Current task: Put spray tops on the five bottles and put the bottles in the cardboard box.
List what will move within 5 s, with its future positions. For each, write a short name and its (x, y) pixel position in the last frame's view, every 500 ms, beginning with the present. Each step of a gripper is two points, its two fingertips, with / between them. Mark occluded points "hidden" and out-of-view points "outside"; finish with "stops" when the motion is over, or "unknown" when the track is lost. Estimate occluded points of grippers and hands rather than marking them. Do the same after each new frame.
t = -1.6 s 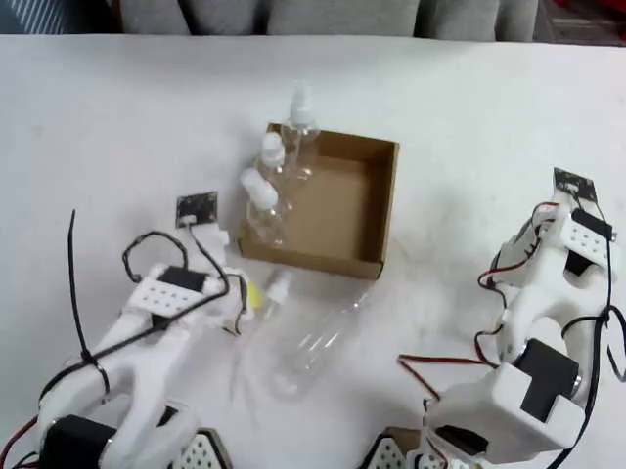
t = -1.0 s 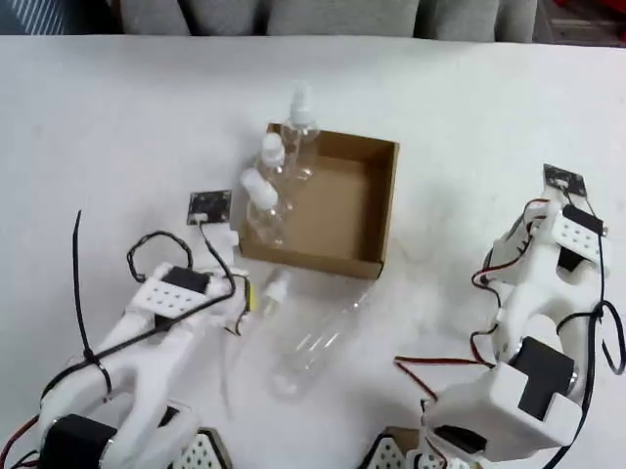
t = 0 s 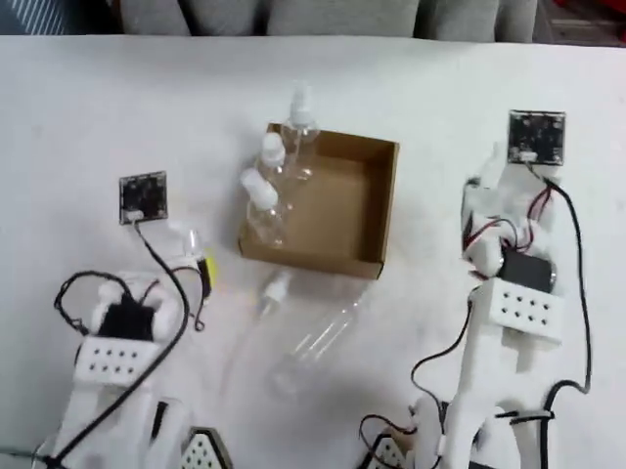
clear plastic bottle: (497, 200) (414, 191) (338, 205) (290, 255) (289, 258) stops
white spray top: (192, 256) (153, 181) (119, 113) (186, 34) (268, 86) (257, 103) (272, 146) (286, 189) (292, 220) (287, 228) (290, 228)
left gripper: (186, 252)/(206, 253) (142, 173)/(173, 172) (100, 97)/(143, 97) (156, 21)/(211, 29) (248, 58)/(291, 68) (236, 75)/(280, 85) (254, 123)/(293, 136) (272, 171)/(305, 186) (280, 206)/(310, 222) (274, 216)/(306, 232) (275, 219)/(316, 245)
right gripper: (471, 182)/(523, 188) (385, 172)/(442, 174) (306, 195)/(366, 189) (256, 246)/(298, 220) (255, 252)/(297, 224) (256, 255)/(298, 229) (257, 255)/(299, 229) stops

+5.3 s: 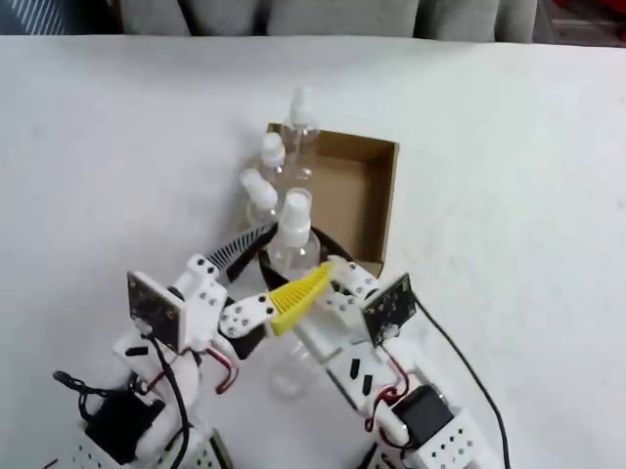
clear plastic bottle: (294, 260) (325, 244) (344, 239) (375, 205) (366, 173) (360, 148) (370, 160) (378, 181) (358, 224) (357, 237) (354, 247)
white spray top: (295, 227) (331, 205) (352, 197) (386, 168) (375, 133) (367, 105) (381, 109) (393, 124) (365, 165) (363, 178) (359, 191)
left gripper: (278, 223)/(332, 261) (269, 217)/(323, 254) (249, 242)/(303, 274) (201, 244)/(211, 246) (192, 243)/(201, 245) (190, 243)/(197, 245) (263, 263)/(268, 266) (350, 291)/(354, 296) (352, 303)/(359, 313) stops
right gripper: (262, 250)/(309, 227) (294, 228)/(345, 213) (315, 220)/(370, 214) (344, 184)/(401, 181) (338, 151)/(390, 149) (335, 126)/(382, 126) (344, 139)/(396, 141) (349, 161)/(407, 165) (327, 207)/(386, 209) (326, 223)/(384, 223) (322, 233)/(382, 232)

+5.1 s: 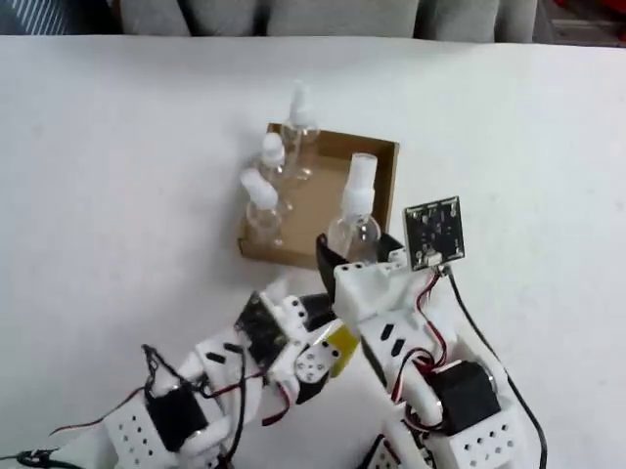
clear plastic bottle: (353, 249) (362, 251) (365, 257) (370, 258) (371, 242) (372, 212) (368, 173) (370, 159) stops
white spray top: (358, 193) (372, 202) (376, 211) (385, 220) (388, 211) (389, 184) (383, 143) (380, 124) (381, 119) stops
left gripper: (353, 303)/(362, 315) (358, 308)/(367, 319) (361, 310)/(369, 321) (357, 308)/(366, 318) (329, 287)/(337, 294) (298, 279)/(306, 285) (267, 284)/(275, 290) (247, 278)/(254, 283) stops
right gripper: (321, 234)/(381, 234) (330, 233)/(389, 232) (334, 239)/(392, 236) (340, 241)/(399, 237) (343, 222)/(401, 222) (347, 193)/(402, 195) (348, 157)/(397, 159) (350, 146)/(394, 149) stops

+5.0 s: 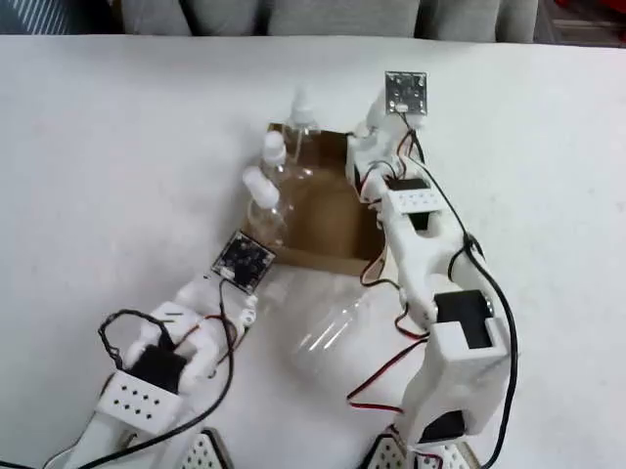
clear bottle with spray top: (300, 135) (300, 135) (300, 135) (312, 125) (315, 123) (320, 122) stops
clear bottle with spray top: (276, 171) (276, 171) (276, 171) (283, 158) (285, 155) stops
clear bottle with spray top: (266, 208) (266, 208) (266, 208) (266, 192) (266, 189) stops
right gripper: (351, 149)/(394, 151) (352, 149)/(395, 151) (350, 151)/(395, 153) (348, 153)/(397, 155) (347, 153)/(400, 155) (350, 155)/(404, 157) (350, 155)/(406, 157) (351, 153)/(407, 155) (352, 151)/(408, 153) (352, 147)/(411, 149) (353, 150)/(416, 150)

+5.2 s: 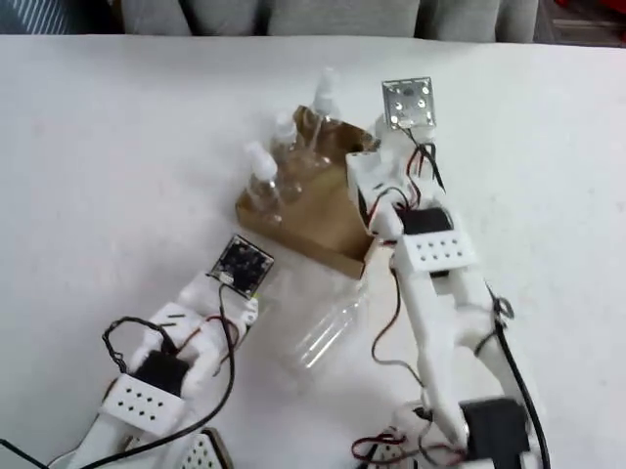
clear plastic bottle: (320, 344) (320, 344) (320, 344) (320, 344) (325, 342) (334, 338) (343, 335) (374, 336) (411, 339) (448, 341) (456, 342)
left gripper: (248, 280)/(258, 287) (248, 280)/(258, 287) (247, 280)/(258, 288) (246, 280)/(257, 288) (246, 280)/(257, 288) (246, 280)/(257, 288) (246, 280)/(257, 288) (252, 286)/(270, 299) (260, 294)/(287, 312) (267, 301)/(303, 325) (263, 303)/(295, 324)
right gripper: (354, 152)/(419, 152) (375, 218)/(435, 217) (356, 286)/(409, 279) (327, 312)/(373, 302) (323, 312)/(364, 305) (326, 313)/(364, 310) (330, 314)/(364, 316) (360, 313)/(395, 317) (396, 310)/(433, 316) (433, 308)/(472, 315) (440, 308)/(479, 315)

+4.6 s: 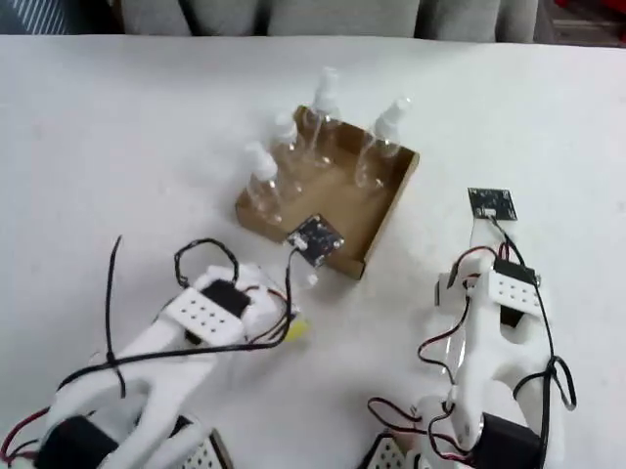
clear plastic bottle: (456, 342) (456, 342) (456, 342) (456, 342) (456, 342) (456, 342) (456, 342) (462, 330) (494, 274) hidden (499, 337)
left gripper: (269, 303)/(306, 327) (262, 303)/(292, 323) (255, 303)/(278, 318) (249, 303)/(269, 316) (250, 304)/(282, 325) (252, 306)/(292, 333) (258, 311)/(291, 336) (259, 311)/(278, 322) (254, 309)/(272, 320) (237, 280)/(256, 291) (230, 276)/(250, 286)
right gripper: (440, 308)/(479, 315) (440, 308)/(479, 315) (440, 308)/(479, 315) (440, 308)/(479, 315) (440, 308)/(479, 315) (440, 308)/(479, 315) (440, 308)/(479, 315) (443, 295)/(484, 302) (471, 231)/(523, 237) (442, 214)/(498, 214) (477, 285)/(521, 295)

